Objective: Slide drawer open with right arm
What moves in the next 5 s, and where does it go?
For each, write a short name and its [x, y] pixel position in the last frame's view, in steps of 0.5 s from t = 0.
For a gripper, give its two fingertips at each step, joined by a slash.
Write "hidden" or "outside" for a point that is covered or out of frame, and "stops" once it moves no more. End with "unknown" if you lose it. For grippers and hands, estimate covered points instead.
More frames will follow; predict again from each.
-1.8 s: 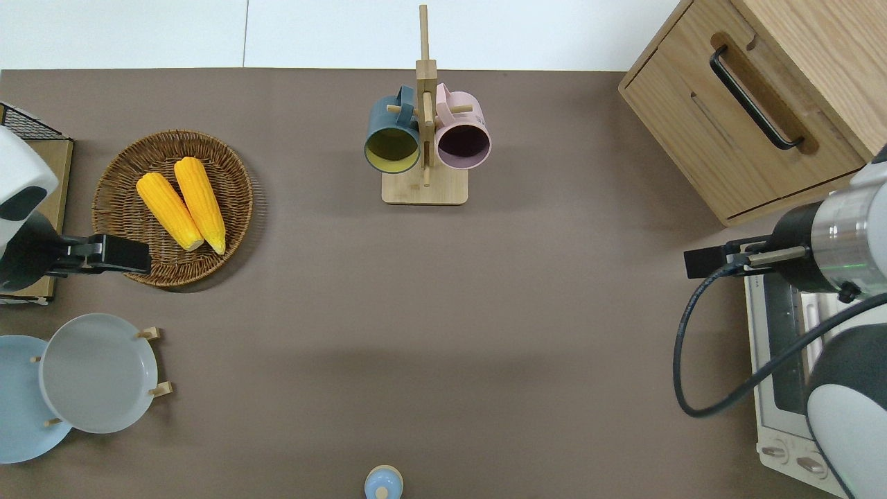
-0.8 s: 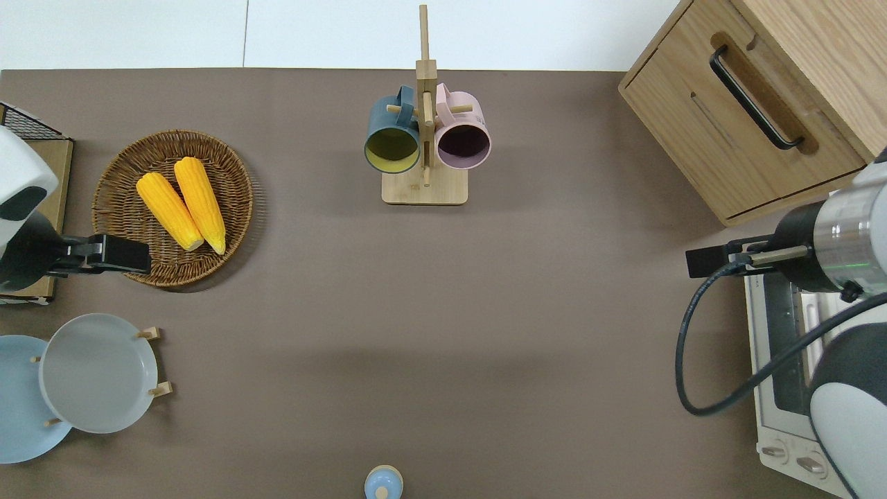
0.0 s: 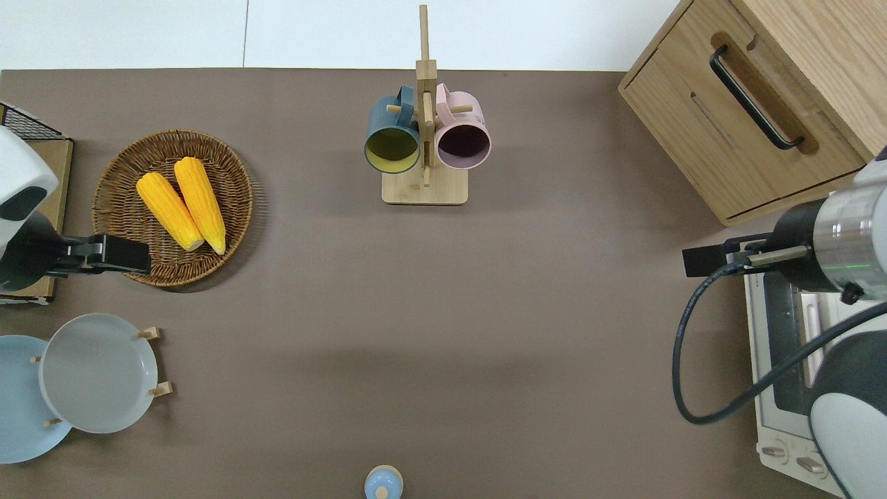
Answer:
robot's right gripper: [769, 249]/[692, 261] [769, 250]/[690, 262] [764, 246]/[677, 263] [726, 237]/[643, 256] [719, 215]/[644, 232] [677, 210]/[621, 226] [664, 196]/[617, 214] [664, 170]/[626, 195] [689, 122]/[654, 154] [730, 94]/[693, 129] [764, 74]/[726, 111]

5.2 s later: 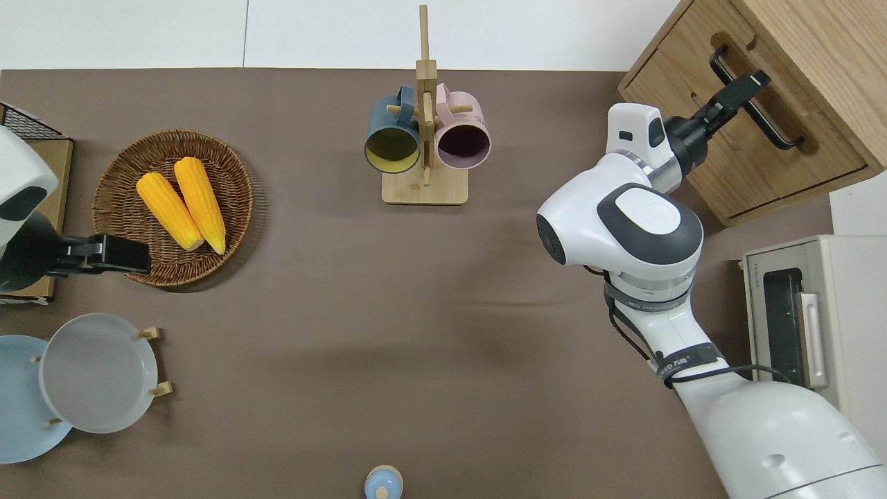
wooden drawer with black handle: [829, 55] [829, 56] [825, 58] [793, 81] [762, 103] [730, 125] [703, 144] [694, 151] [689, 155] stops
small green carton: hidden hidden hidden [759, 121] [739, 134] [708, 155] [681, 175] [672, 183] stops
robot's right gripper: [767, 72]/[732, 106] [765, 79]/[752, 91] [757, 85]/[748, 92] [722, 110]/[715, 117] [678, 140]/[671, 146] [645, 161]/[639, 167] [621, 180]/[615, 185] [608, 193]/[602, 198] [611, 192]/[599, 202] [619, 180]/[589, 205] [609, 185]/[581, 210]

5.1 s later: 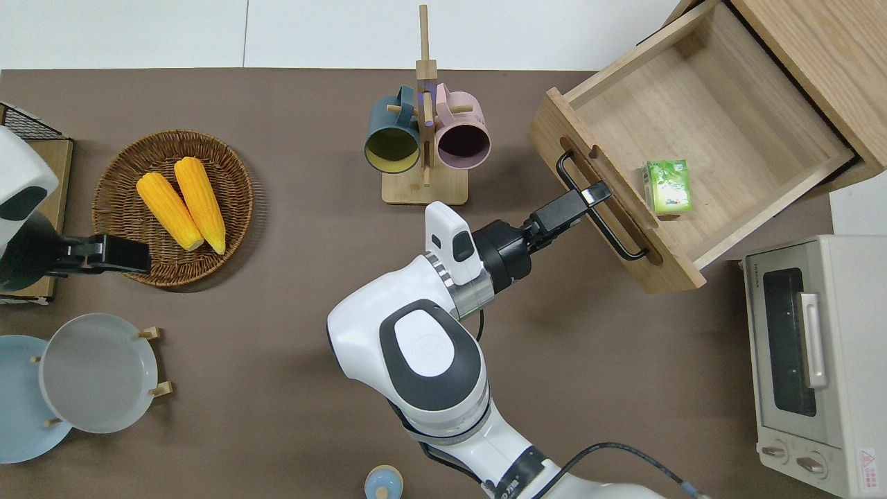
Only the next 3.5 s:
robot's right gripper: [606, 187]/[578, 211] [583, 208]/[560, 231] [563, 229]/[537, 253] [569, 232]/[525, 258] [636, 222]/[566, 250] [709, 240]/[632, 265] [753, 265]/[681, 277] [760, 279]/[690, 287]

